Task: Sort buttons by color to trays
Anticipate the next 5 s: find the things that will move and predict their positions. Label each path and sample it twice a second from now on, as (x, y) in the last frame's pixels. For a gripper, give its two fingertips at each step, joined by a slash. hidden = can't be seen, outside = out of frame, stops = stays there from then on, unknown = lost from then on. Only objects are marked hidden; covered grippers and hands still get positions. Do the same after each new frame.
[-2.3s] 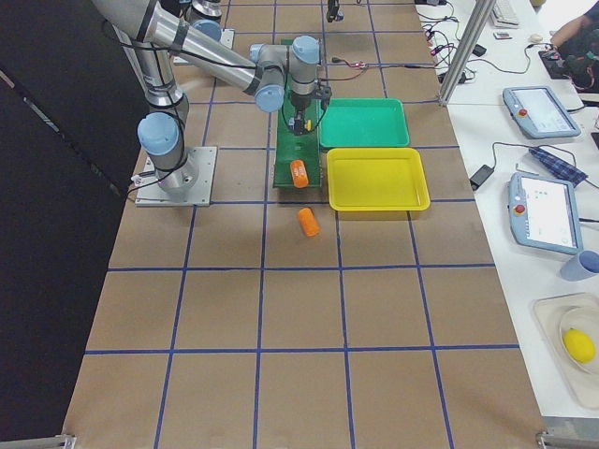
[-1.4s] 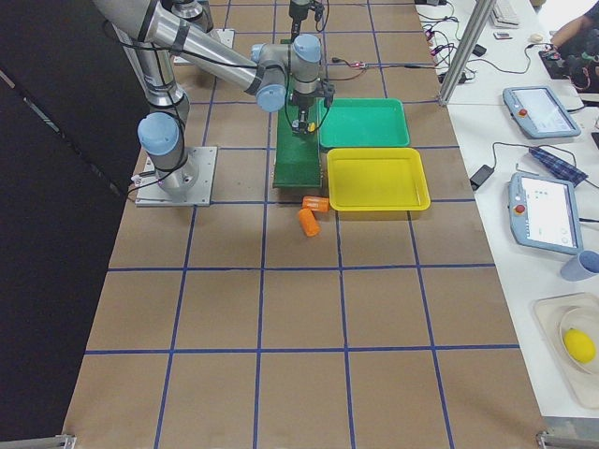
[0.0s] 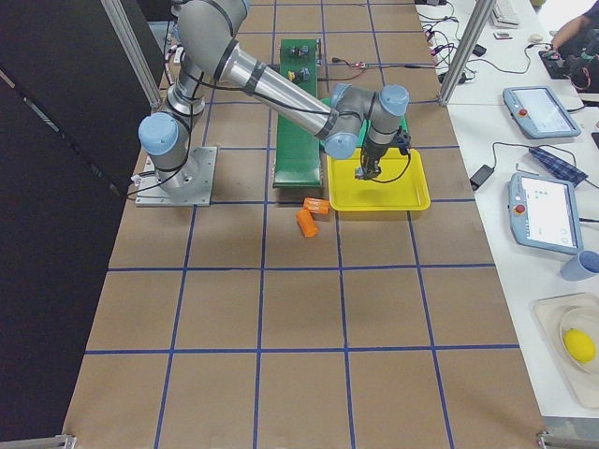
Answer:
green push button: (299, 75) (299, 78) (298, 85) (298, 102) (298, 117) (298, 120) (298, 123) (313, 124) (335, 123) (353, 123) (352, 130)
yellow push button: (299, 51) (299, 53) (299, 55) hidden hidden hidden hidden hidden hidden (299, 101) (299, 104)
robot's right gripper: (364, 170)/(366, 179) (361, 163)/(365, 183) (335, 145)/(337, 165) (307, 120)/(306, 138) (302, 110)/(300, 127) (303, 111)/(301, 128) (304, 117)/(302, 133) (303, 124)/(302, 131) (328, 116)/(327, 124) (357, 121)/(357, 128) (356, 115)/(356, 131)

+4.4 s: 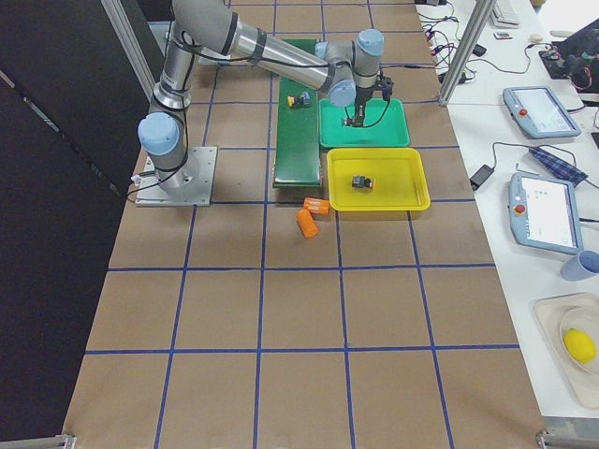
green push button: (353, 122) (352, 129) (352, 134) stops
yellow push button: (299, 100) (299, 103) (299, 107) (299, 109) (299, 113) (298, 116) (298, 120) (298, 123) (298, 126) (298, 129) (304, 129)
robot's right gripper: (355, 119)/(355, 126) (357, 117)/(357, 132) (342, 107)/(343, 125) (315, 111)/(316, 128) (304, 120)/(303, 138) (302, 121)/(301, 139) (300, 119)/(299, 137) (299, 119)/(298, 137) (298, 118)/(297, 136) (301, 123)/(300, 139) (305, 130)/(305, 137)

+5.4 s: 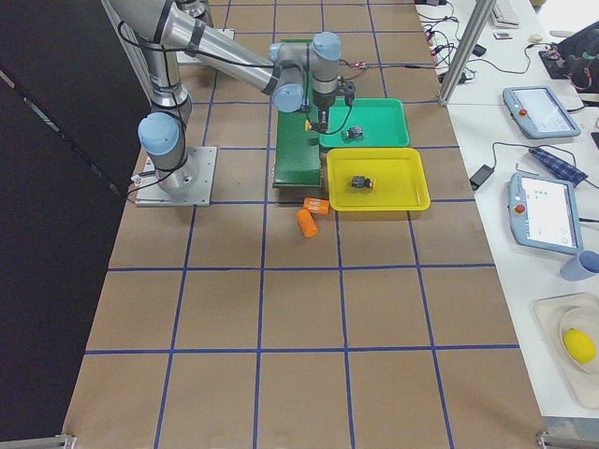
yellow push button: (316, 125) (354, 145) (358, 158) (358, 169) stops
green push button: (299, 106) (299, 109) (299, 111) (299, 113) (299, 117) (299, 120) (299, 123) (299, 126) (301, 127) (305, 126) (310, 125)
robot's right gripper: (324, 128)/(324, 134) (360, 146)/(361, 152) (361, 147)/(363, 160) (340, 125)/(342, 143) (311, 126)/(311, 144) (308, 127)/(308, 144) (306, 121)/(306, 138) (306, 120)/(305, 137) (306, 121)/(305, 138) (305, 125)/(305, 140) (308, 128)/(308, 136)

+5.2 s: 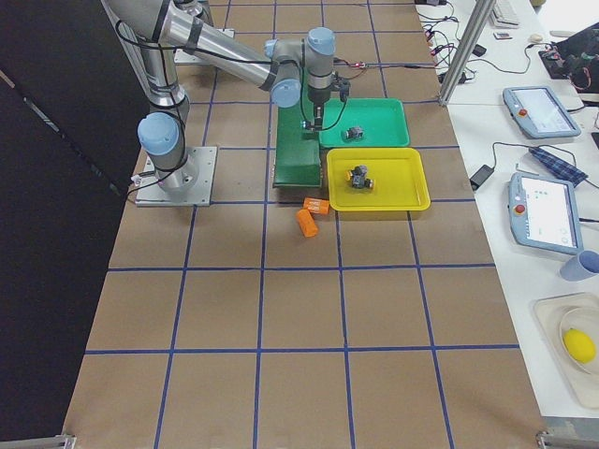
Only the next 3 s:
green push button: (312, 124) (329, 122) (345, 121) stops
robot's right gripper: (318, 123)/(318, 131) (346, 111)/(346, 118) (351, 106)/(352, 118) (340, 78)/(342, 95) (321, 46)/(323, 64) (318, 37)/(320, 55) (317, 42)/(318, 59)

